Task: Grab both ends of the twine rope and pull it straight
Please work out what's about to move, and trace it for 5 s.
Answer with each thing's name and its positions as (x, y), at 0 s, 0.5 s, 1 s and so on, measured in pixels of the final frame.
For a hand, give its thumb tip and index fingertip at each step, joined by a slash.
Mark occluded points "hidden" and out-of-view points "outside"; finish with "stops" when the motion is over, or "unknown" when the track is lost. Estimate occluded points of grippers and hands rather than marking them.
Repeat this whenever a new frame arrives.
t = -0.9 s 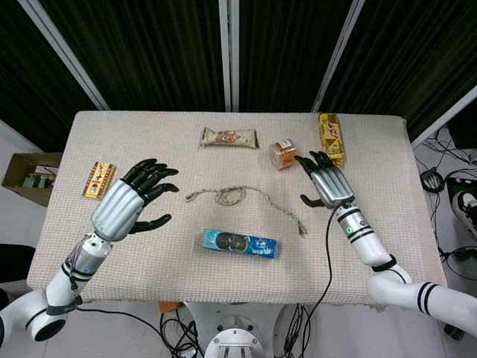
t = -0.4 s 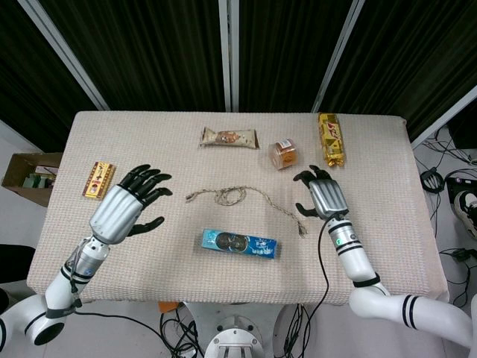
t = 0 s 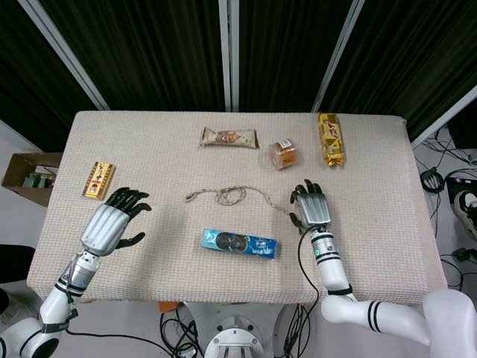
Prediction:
twine rope: (243, 199) (243, 199) (243, 199) (247, 196) (251, 194) (252, 192) (252, 192) (252, 192) (252, 187) (251, 185) (249, 191)
left robot hand: (144, 234)/(151, 209) (139, 236)/(144, 211) (136, 235)/(142, 210) (159, 218)/(164, 195) (186, 204)/(190, 185) (206, 198)/(208, 186) (205, 194)/(207, 187) (203, 191)/(204, 187) (176, 185)/(177, 181) (139, 185)/(140, 182) (129, 189)/(130, 186)
right robot hand: (291, 214)/(291, 202) (282, 213)/(282, 206) (280, 211)/(281, 207) (298, 199)/(299, 195) (313, 190)/(314, 186) (315, 187)/(316, 183) (316, 187)/(317, 184) (318, 188)/(318, 184) (336, 186)/(337, 182) (362, 187)/(364, 183) (368, 192)/(369, 188)

